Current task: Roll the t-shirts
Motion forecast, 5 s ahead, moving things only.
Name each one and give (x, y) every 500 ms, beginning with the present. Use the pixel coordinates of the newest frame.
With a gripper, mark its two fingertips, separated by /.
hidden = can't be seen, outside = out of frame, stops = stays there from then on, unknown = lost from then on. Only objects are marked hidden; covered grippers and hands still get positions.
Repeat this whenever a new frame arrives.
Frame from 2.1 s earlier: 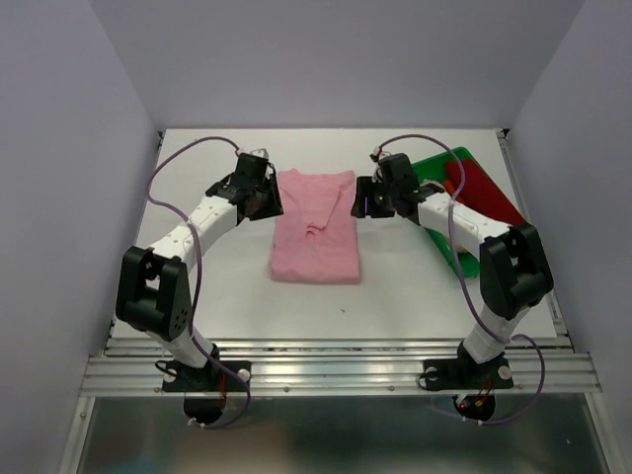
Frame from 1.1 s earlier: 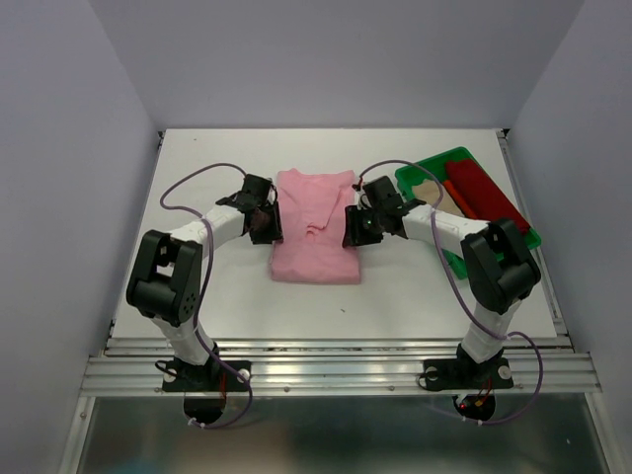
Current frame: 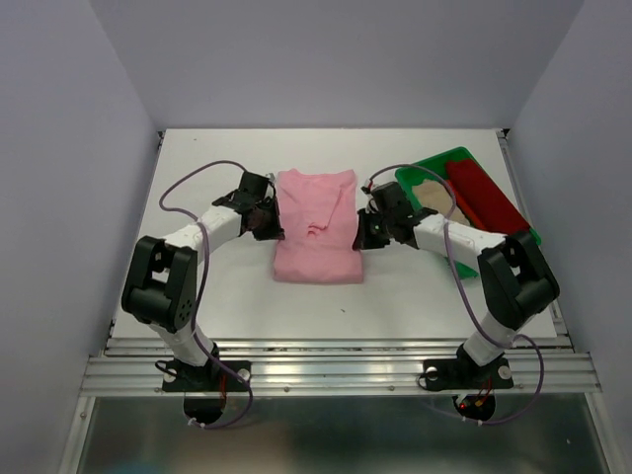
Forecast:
pink t-shirt: (317, 229) (319, 232) (320, 234) (321, 235) (320, 236) (320, 237) (321, 238) (321, 241) (322, 253) (322, 255) (320, 249)
robot's left gripper: (284, 236)/(284, 236) (283, 247)/(283, 247) (285, 262)/(285, 262) (286, 272)/(286, 272) (284, 284)/(284, 284) (282, 290)/(282, 290) (282, 292)/(282, 292) (282, 294)/(282, 294) (271, 300)/(289, 292) (289, 253)/(289, 253) (297, 243)/(297, 243)
robot's right gripper: (352, 247)/(352, 247) (353, 252)/(353, 252) (359, 260)/(359, 260) (360, 265)/(360, 265) (360, 270)/(360, 270) (361, 268)/(361, 268) (362, 270)/(362, 270) (364, 275)/(364, 275) (365, 289)/(382, 287) (361, 256)/(361, 256) (354, 241)/(354, 241)

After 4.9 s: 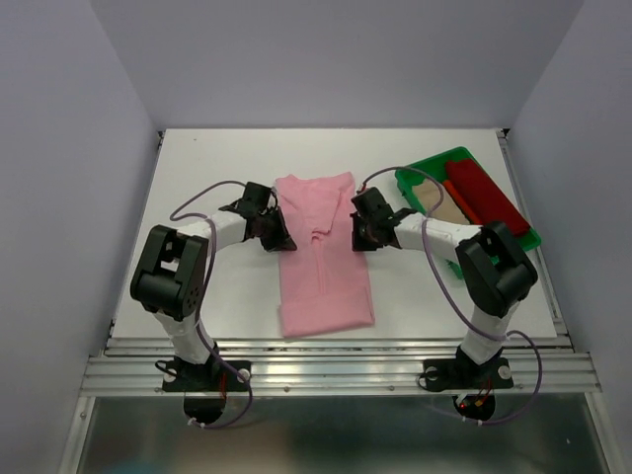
pink t-shirt: (322, 256) (314, 229) (312, 223) (311, 221) (311, 221) (311, 221) (311, 221) (314, 224) stops
robot's left gripper: (296, 247)/(296, 247) (296, 215)/(296, 215) (277, 193)/(279, 192) (256, 239)/(261, 236) (255, 238)/(263, 234) (255, 237)/(263, 234) (256, 237)/(263, 234) (257, 238)/(264, 235) (254, 243)/(262, 239) (257, 275)/(269, 269) (259, 286)/(271, 279)
robot's right gripper: (356, 247)/(356, 247) (346, 223)/(346, 223) (349, 225)/(352, 225) (328, 275)/(335, 275) (327, 276)/(337, 278) (328, 276)/(334, 276) (333, 278)/(333, 278) (342, 289)/(342, 289) (344, 287)/(351, 287) (348, 287)/(358, 288) (348, 294)/(356, 296)

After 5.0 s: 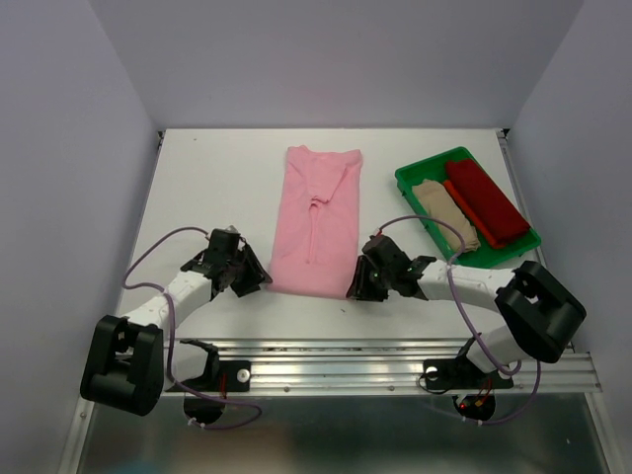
robot's left gripper: (259, 286)/(271, 279) (267, 284)/(272, 281) (267, 287)/(275, 281) (268, 289)/(275, 284) (273, 289)/(273, 289) (272, 278)/(272, 278) (268, 277)/(278, 272) (267, 288)/(276, 282) (269, 286)/(278, 280) (276, 285)/(276, 285) (277, 287)/(277, 287)

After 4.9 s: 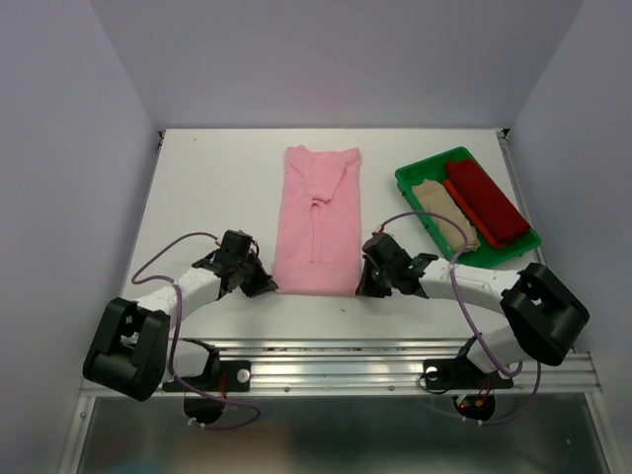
robot's right gripper: (357, 291)/(357, 291) (358, 287)/(358, 287) (357, 284)/(357, 284) (354, 282)/(363, 282) (348, 274)/(356, 270) (314, 263)/(314, 263) (304, 268)/(304, 268) (284, 254)/(284, 254) (283, 262)/(283, 262) (314, 254)/(314, 254) (334, 267)/(334, 267)

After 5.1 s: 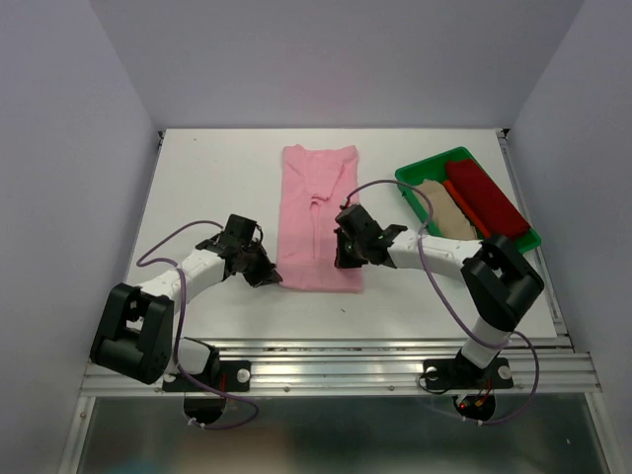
robot's left gripper: (281, 279)/(281, 279) (281, 279)/(281, 279) (280, 278)/(280, 278) (280, 278)/(280, 278) (280, 279)/(280, 279) (280, 279)/(280, 279) (283, 264)/(283, 264) (280, 252)/(280, 252) (280, 252)/(280, 252) (273, 274)/(285, 263) (255, 255)/(269, 244)
robot's right gripper: (337, 262)/(337, 262) (354, 265)/(354, 265) (357, 252)/(364, 252) (357, 290)/(370, 291) (353, 290)/(359, 291) (355, 290)/(355, 290) (354, 280)/(354, 280) (357, 272)/(357, 272) (357, 274)/(357, 274) (350, 278)/(361, 278) (330, 281)/(343, 268)

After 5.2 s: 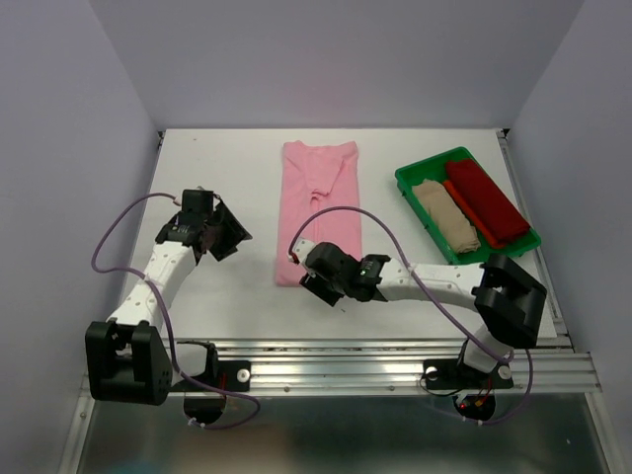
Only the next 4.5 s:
robot's left gripper: (237, 248)/(251, 236) (238, 250)/(251, 238) (236, 252)/(249, 240) (233, 252)/(246, 241) (236, 254)/(243, 249) (242, 253)/(242, 253) (258, 261)/(258, 261) (248, 260)/(272, 244) (258, 270)/(277, 251) (260, 264)/(271, 251)
robot's right gripper: (324, 288)/(334, 273) (320, 284)/(326, 272) (315, 277)/(315, 277) (302, 280)/(302, 280) (295, 279)/(295, 279) (295, 275)/(295, 275) (296, 270)/(296, 270) (298, 273)/(298, 273) (295, 278)/(295, 278) (295, 278)/(295, 278)

